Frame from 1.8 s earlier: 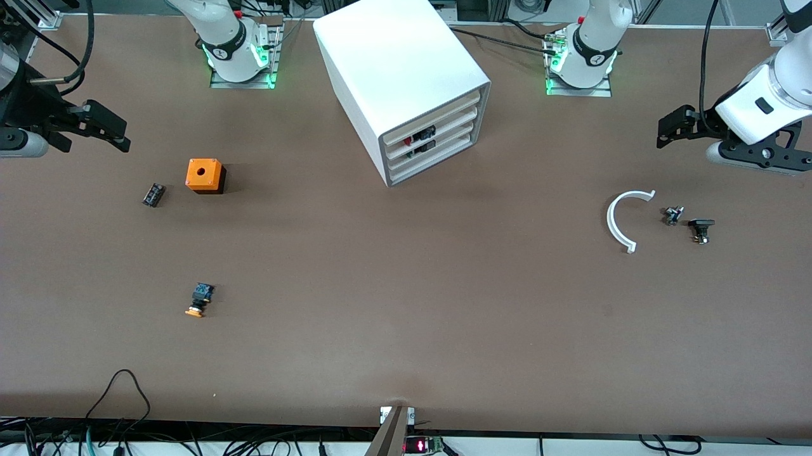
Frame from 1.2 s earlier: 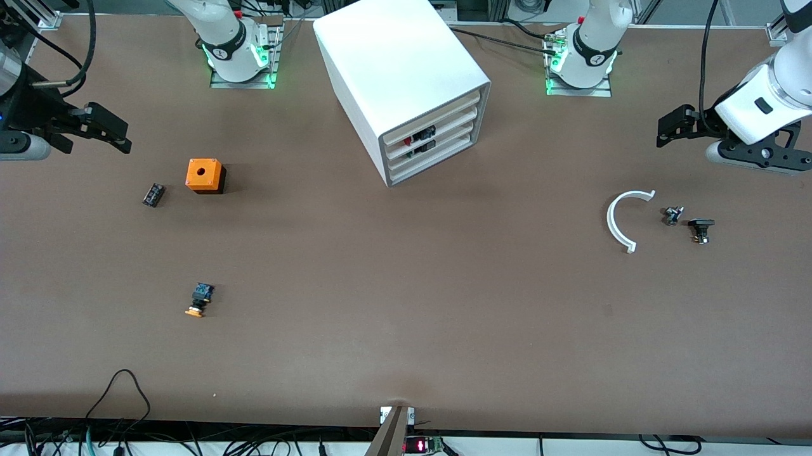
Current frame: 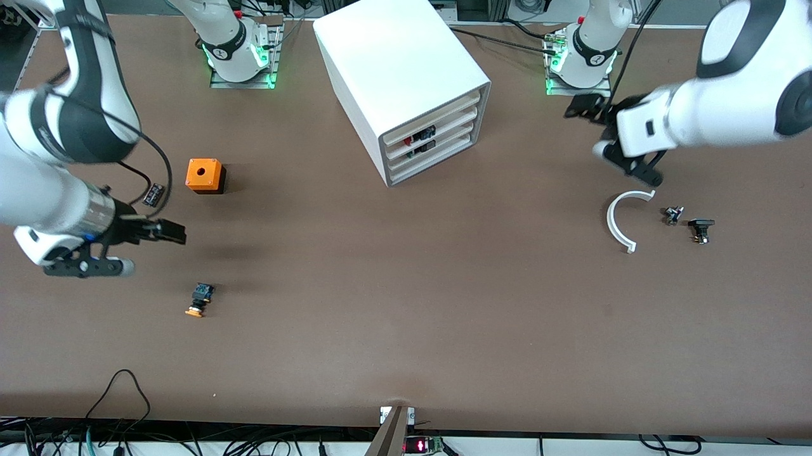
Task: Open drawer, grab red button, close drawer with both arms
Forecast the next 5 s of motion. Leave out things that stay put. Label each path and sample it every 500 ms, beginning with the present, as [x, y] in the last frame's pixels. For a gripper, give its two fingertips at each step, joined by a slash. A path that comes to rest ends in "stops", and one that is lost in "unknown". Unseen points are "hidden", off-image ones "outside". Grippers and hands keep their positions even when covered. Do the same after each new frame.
red push button: [420, 136] [420, 136] [420, 136] [420, 136] [420, 136] [421, 138] [434, 157] [452, 184] [460, 194] stops
white drawer: [412, 104] [412, 104] [412, 104] [412, 104] [412, 104] [414, 106] [426, 124] [443, 150] [452, 161] stops
robot's left gripper: [567, 113]/[601, 134] [519, 140]/[535, 167] [474, 136]/[482, 159] [462, 130]/[465, 148] [448, 120]/[449, 132] [445, 123]/[445, 125] [461, 145]/[461, 147] [480, 171]/[480, 173] [491, 178]/[494, 185] [515, 175]/[523, 193] [544, 178]/[563, 197]
robot's right gripper: [139, 240]/[181, 240] [174, 266]/[212, 266] [204, 271]/[241, 268] [250, 269]/[286, 261] [284, 271]/[320, 263] [320, 262]/[356, 263] [337, 256]/[370, 272] [360, 239]/[388, 264] [405, 210]/[433, 235] [434, 186]/[460, 211] [453, 180]/[478, 205]

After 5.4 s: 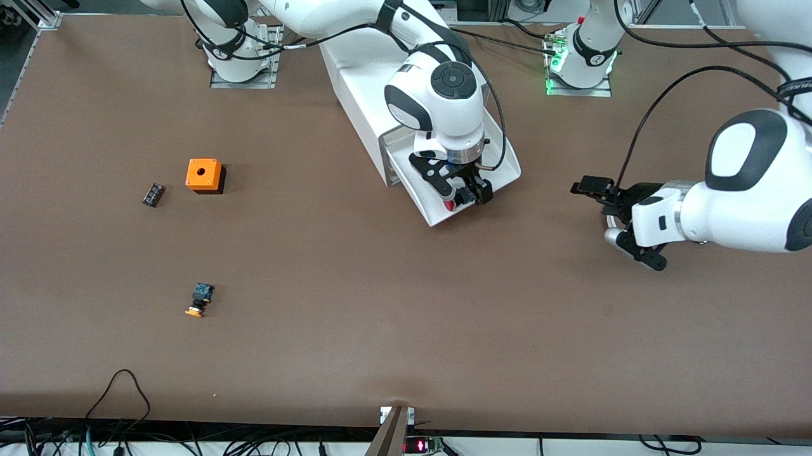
red push button: [461, 195] [460, 196] [459, 198] [455, 199] [423, 236] [378, 270] [336, 284] [294, 297] [268, 304] stops
white drawer: [453, 162] [453, 162] [453, 162] [453, 162] [453, 162] [453, 162] [450, 158] [447, 153] [438, 141] [421, 117] [414, 106]
robot's left gripper: [574, 188]/[603, 208] [611, 190]/[653, 213] [635, 195]/[683, 215] [630, 200]/[681, 209] [592, 241]/[638, 244] [519, 241]/[555, 234] [475, 218]/[508, 208] [464, 212]/[494, 200] [451, 194]/[482, 182] [434, 174]/[465, 163] [428, 162]/[459, 151]
robot's right gripper: [455, 178]/[479, 202] [457, 185]/[472, 200] [460, 189]/[470, 199] [456, 193]/[468, 203] [421, 226]/[435, 235] [374, 259]/[389, 266] [317, 283]/[333, 288] [273, 292]/[289, 294] [258, 296]/[273, 296] [260, 294]/[275, 293] [230, 301]/[263, 302]

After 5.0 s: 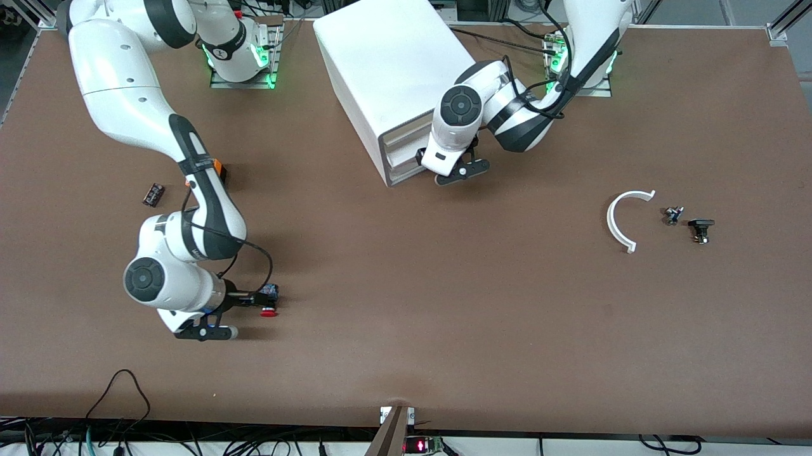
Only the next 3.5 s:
robot's left gripper: [428, 160]/[459, 150] [423, 151]/[454, 140] [422, 156]/[455, 145] [469, 178]/[507, 172] [562, 190]/[606, 197] [671, 181]/[724, 189] [677, 169]/[730, 175] [671, 168]/[723, 171]
robot's right gripper: [228, 301]/[261, 302] [190, 307]/[224, 311] [161, 290]/[198, 295] [138, 250]/[178, 254] [93, 185]/[140, 189] [55, 153]/[108, 158] stops

